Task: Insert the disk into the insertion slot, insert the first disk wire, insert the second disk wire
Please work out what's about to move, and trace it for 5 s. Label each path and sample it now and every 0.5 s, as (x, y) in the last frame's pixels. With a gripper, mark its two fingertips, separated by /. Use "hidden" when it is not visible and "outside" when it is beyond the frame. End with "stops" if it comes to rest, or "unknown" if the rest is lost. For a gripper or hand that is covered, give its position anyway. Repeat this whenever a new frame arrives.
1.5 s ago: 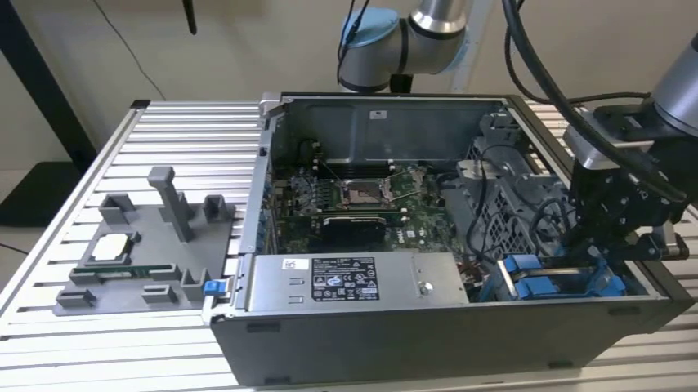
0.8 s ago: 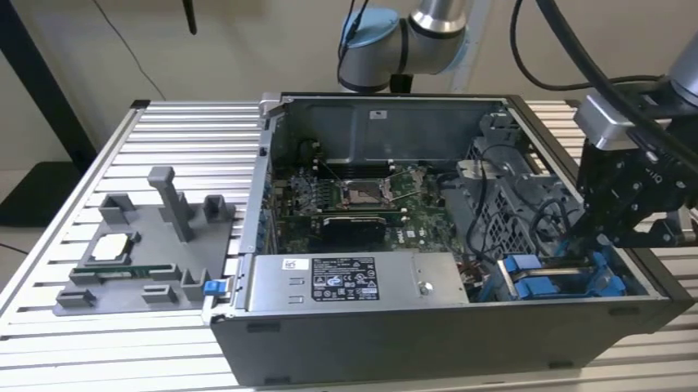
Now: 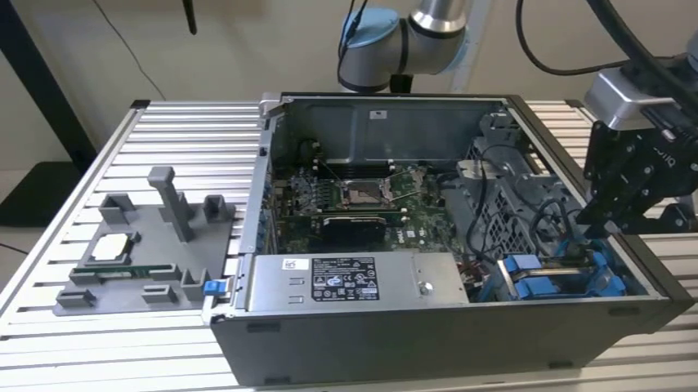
gripper: (577, 188)/(622, 255) (580, 178)/(621, 246) (593, 177)/(635, 245) (597, 181)/(640, 248) (595, 186)/(639, 252) (597, 188)/(640, 255) (598, 189)/(643, 257) (597, 191)/(641, 259) (593, 191)/(636, 259) stops

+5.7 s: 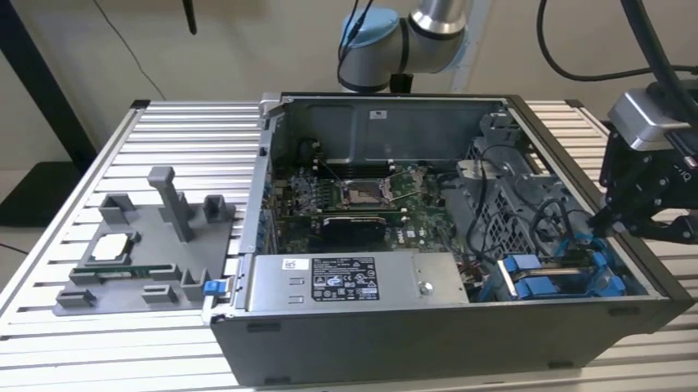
gripper: (589, 189)/(630, 258) (590, 186)/(631, 254) (599, 220)/(599, 220) (593, 199)/(615, 235) (588, 183)/(629, 252) (587, 187)/(627, 256) (588, 190)/(627, 259) (594, 213)/(613, 245) (599, 231)/(599, 231) (597, 227)/(597, 227) (596, 224)/(596, 224)

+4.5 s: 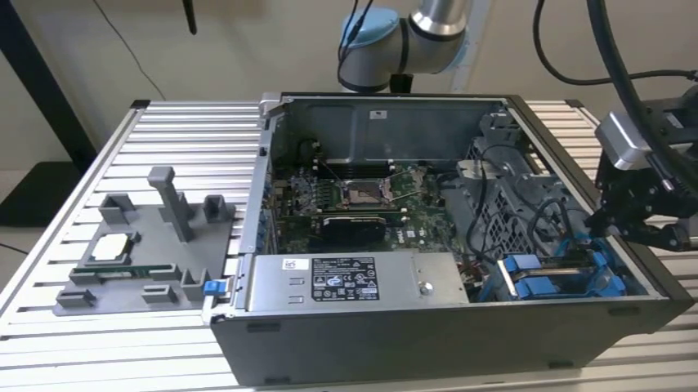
gripper: (597, 227)/(597, 227) (596, 224)/(596, 224) (598, 218)/(598, 218) (594, 213)/(594, 213) (582, 211)/(582, 211) (569, 210)/(569, 210) (559, 213)/(559, 213) (558, 222)/(558, 222) (557, 229)/(557, 229) (560, 236)/(560, 236) (565, 240)/(565, 240)

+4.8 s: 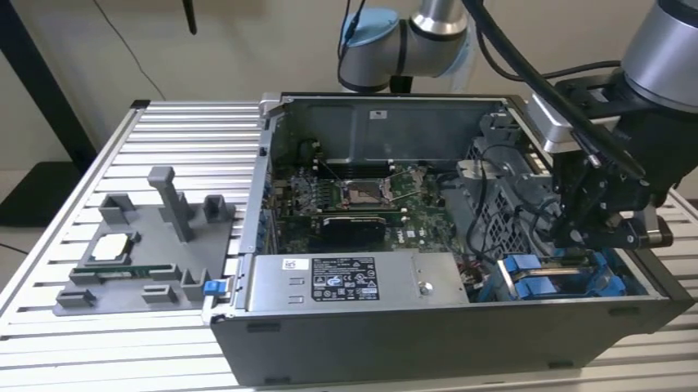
gripper: (563, 239)/(563, 239) (566, 241)/(566, 241) (565, 244)/(565, 244) (564, 246)/(564, 246) (563, 247)/(563, 247) (561, 249)/(561, 249) stops

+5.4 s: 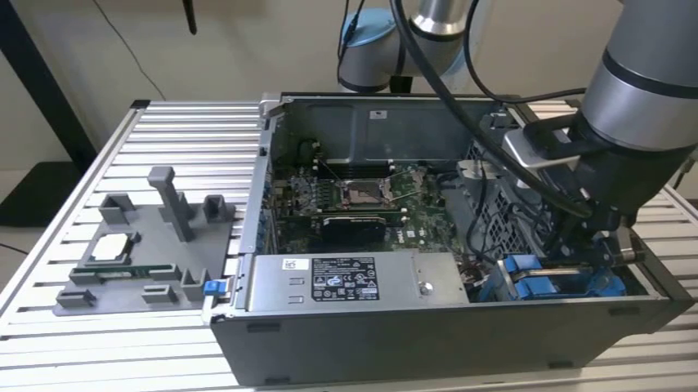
gripper: (557, 251)/(557, 251) (556, 250)/(556, 250) (556, 249)/(556, 249) (558, 249)/(558, 249) (559, 249)/(559, 249) (559, 249)/(559, 249) (559, 249)/(559, 249) (557, 252)/(557, 252) (550, 232)/(570, 268) (550, 204)/(591, 271) (550, 202)/(591, 270)

